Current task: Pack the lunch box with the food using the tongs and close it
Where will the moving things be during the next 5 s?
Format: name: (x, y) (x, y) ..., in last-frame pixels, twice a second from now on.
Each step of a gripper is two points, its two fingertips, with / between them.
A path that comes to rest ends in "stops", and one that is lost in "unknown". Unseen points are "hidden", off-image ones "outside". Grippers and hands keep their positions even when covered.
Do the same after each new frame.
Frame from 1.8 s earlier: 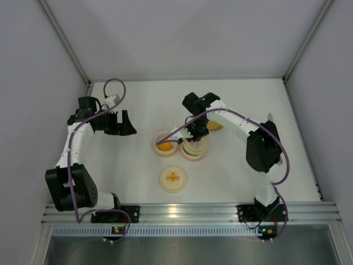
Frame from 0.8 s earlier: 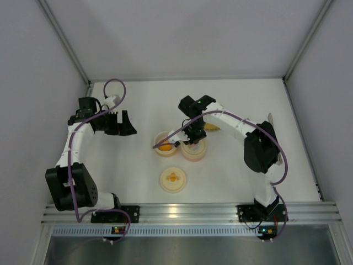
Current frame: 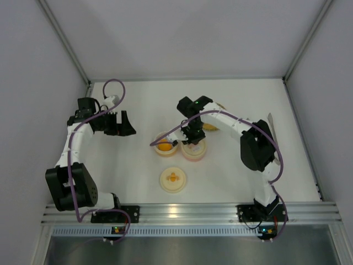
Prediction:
cream lid with pink handle: (194, 147) (194, 147) (195, 149) (200, 148) (203, 148) (205, 149) (209, 150) stops
round pink lunch box: (194, 150) (194, 150) (195, 152) (200, 151) (202, 152) (204, 152) (209, 153) stops
robot's left gripper: (122, 131)/(136, 132) (122, 131)/(135, 132) (119, 131)/(133, 132) (117, 131)/(131, 136) (119, 137)/(132, 145) (131, 143)/(141, 155) (131, 142)/(141, 154) (132, 140)/(142, 151) (132, 139)/(143, 149) (135, 139)/(145, 152) (161, 153)/(165, 171)
robot's right gripper: (195, 144)/(195, 143) (195, 145)/(195, 145) (198, 148)/(198, 147) (203, 148)/(203, 147) (204, 152)/(207, 148) (209, 155)/(214, 148) (212, 150)/(217, 143) (211, 149)/(211, 149) (212, 147)/(212, 147) (212, 145)/(212, 145) (215, 129)/(223, 118)

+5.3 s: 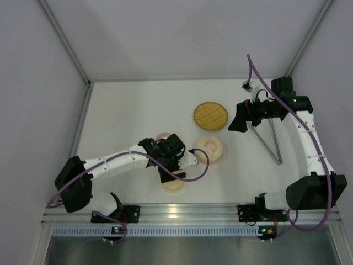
cream lid with orange handle: (173, 179) (173, 179) (173, 179) (177, 154) (164, 137) (163, 141) stops
robot's left gripper: (167, 162)/(170, 180) (171, 167)/(174, 183) (172, 178)/(172, 179) (175, 145)/(175, 145) (162, 136)/(163, 137) (162, 139)/(163, 139) stops
robot's right gripper: (229, 128)/(240, 120) (230, 130)/(241, 122) (231, 130)/(242, 122) (230, 133)/(241, 126) (230, 136)/(240, 130) (230, 137)/(240, 131) stops

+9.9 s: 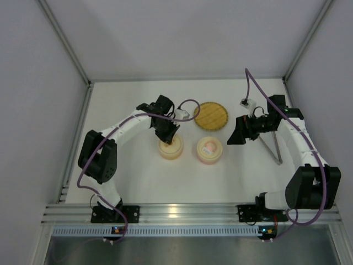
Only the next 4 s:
robot's left gripper: (170, 143)/(171, 144) (168, 142)/(174, 150) (170, 140)/(174, 144) (169, 140)/(169, 140) (170, 143)/(170, 143) (171, 151)/(171, 151) (172, 135)/(175, 137) (127, 121)/(142, 122) (117, 141)/(134, 143)
robot's right gripper: (228, 143)/(237, 138) (228, 143)/(237, 138) (227, 143)/(237, 138) (227, 143)/(236, 138) (227, 143)/(236, 138) (227, 143)/(236, 138) (227, 143)/(236, 138) (232, 132)/(246, 126) (238, 144)/(255, 139)

